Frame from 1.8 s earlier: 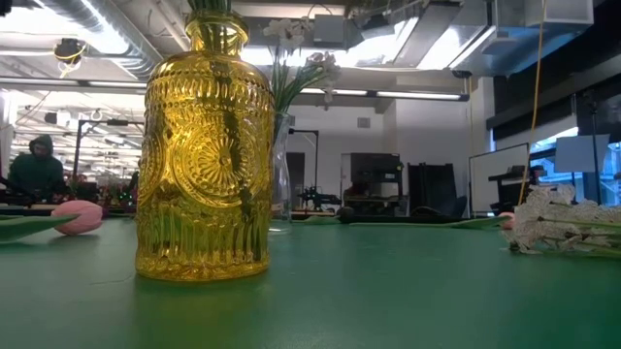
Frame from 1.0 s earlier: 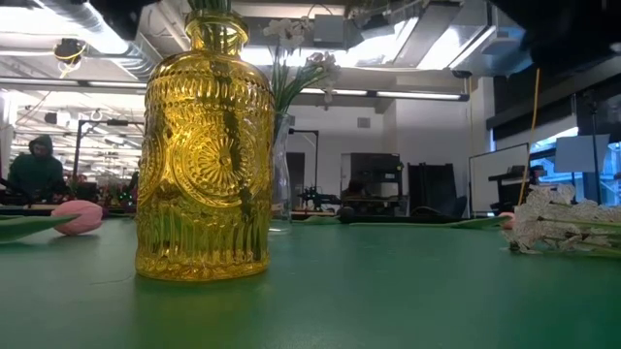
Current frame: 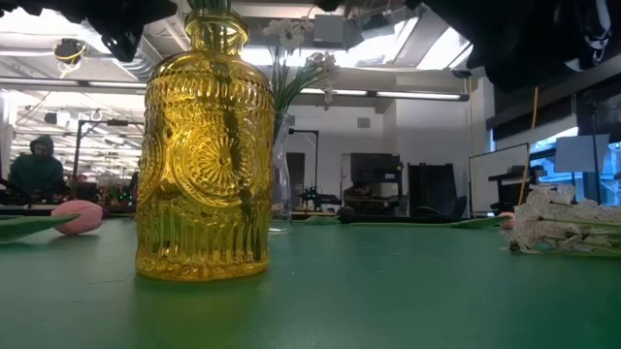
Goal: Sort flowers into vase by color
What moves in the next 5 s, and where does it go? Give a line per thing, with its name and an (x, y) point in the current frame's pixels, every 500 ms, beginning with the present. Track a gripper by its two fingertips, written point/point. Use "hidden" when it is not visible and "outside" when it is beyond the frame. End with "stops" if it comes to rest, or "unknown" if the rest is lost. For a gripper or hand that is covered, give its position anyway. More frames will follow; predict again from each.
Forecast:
robot's left gripper: (173, 7)/outside (173, 1)/outside outside outside outside outside outside outside (181, 2)/outside (177, 38)/(178, 31) (185, 59)/(190, 55)
robot's right gripper: outside outside outside outside outside outside outside/(221, 9) (304, 21)/(297, 46) (354, 39)/(353, 51) (386, 40)/(389, 47) (387, 70)/(393, 75)

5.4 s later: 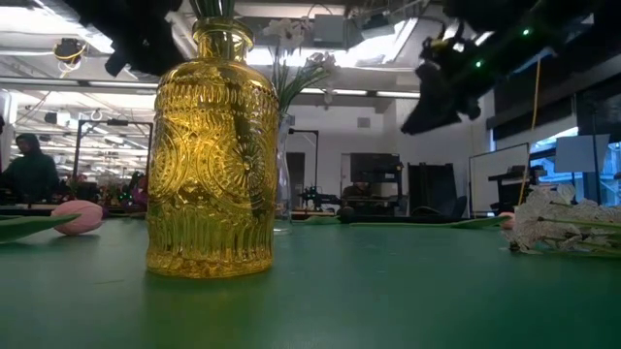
white flower bunch: (567, 225) (567, 225) (567, 225) (567, 225) (567, 225) (570, 227) (570, 228) (553, 225) stops
robot's left gripper: (187, 80)/(192, 75) (186, 84)/(190, 78) (185, 76)/(188, 70) (186, 68)/(188, 61) (190, 61)/(193, 54) (191, 61)/(193, 54) (191, 62)/(193, 54) (191, 62)/(193, 54) (191, 62)/(193, 55) (187, 74)/(190, 67) (186, 80)/(189, 73)
robot's right gripper: (400, 130)/(408, 132) (442, 128)/(446, 132) (504, 113)/(504, 119) (612, 74)/(600, 92) outside outside outside (601, 187)/(601, 188) (581, 129)/(579, 133) outside outside

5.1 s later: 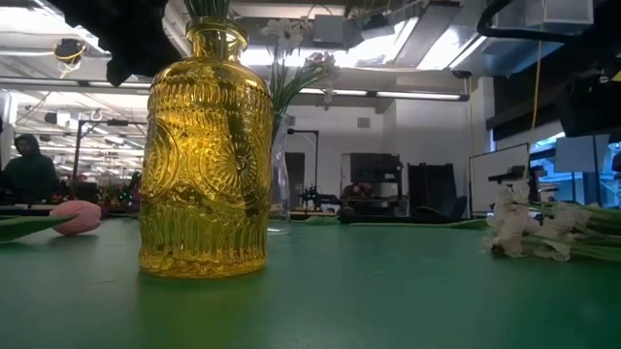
white flower bunch: (553, 227) (522, 165) (491, 103) (460, 41) (361, 11) (309, 28) (292, 46) (284, 66) (285, 82) (289, 82) (291, 82)
robot's left gripper: (186, 80)/(189, 73) (186, 80)/(189, 73) (187, 79)/(189, 72) (193, 69)/(195, 61) (199, 58)/(202, 50) (200, 56)/(201, 47) (200, 54)/(202, 45) (200, 55)/(201, 46) (200, 55)/(201, 46) (197, 60)/(198, 51) (196, 58)/(197, 49)
robot's right gripper: outside outside (524, 166)/(524, 167) outside outside outside outside (279, 19)/(279, 21) (276, 37)/(279, 46) (291, 19)/(297, 39) (359, 49)/(363, 58)

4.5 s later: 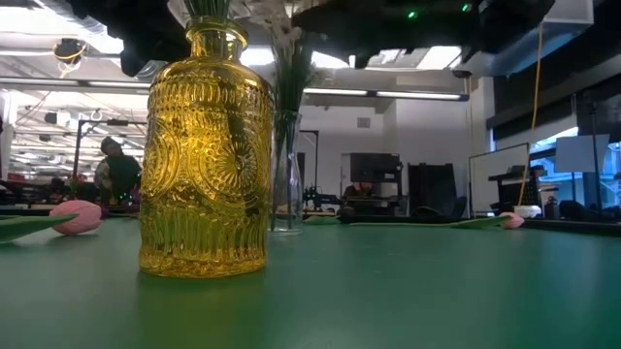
pink tulip: (458, 223) (458, 223) (458, 223) (458, 223) (458, 223) (458, 223) (458, 223) (461, 215) (467, 201) (472, 187) (424, 113)
robot's left gripper: (197, 60)/(198, 51) (196, 58)/(197, 49) (186, 54)/(188, 47) (186, 55)/(187, 48) (186, 55)/(187, 48) (186, 54)/(188, 47) (186, 54)/(187, 47) (187, 53)/(188, 46) (187, 53)/(188, 46) (188, 47)/(189, 39) outside
robot's right gripper: (291, 19)/(297, 39) (359, 49)/(363, 58) (423, 134)/(439, 134) (443, 182)/(467, 184) (452, 197)/(470, 195) (445, 218)/(453, 213) (437, 211)/(443, 206) (454, 230)/(457, 227) (460, 230)/(460, 230) (457, 202)/(457, 201) (401, 110)/(401, 110)

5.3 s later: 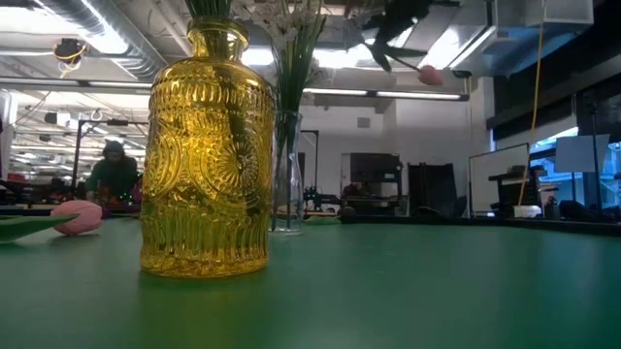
pink tulip: (385, 54) (376, 58) (374, 59) (372, 59) (371, 59) (371, 59) (371, 59) (371, 59) (371, 59) (364, 62) (356, 66)
robot's left gripper: outside outside (271, 1)/outside (267, 16)/(270, 16) (270, 9)/(271, 8) (272, 3)/(274, 2) stops
robot's right gripper: (371, 51)/(371, 51) (362, 55)/(362, 55) (360, 57)/(360, 57) (358, 55)/(358, 55) (358, 55)/(358, 55) (358, 55)/(358, 55) (357, 55)/(357, 55) (357, 55)/(357, 55) (357, 55)/(357, 55) (357, 54)/(357, 54) (359, 29)/(364, 21)

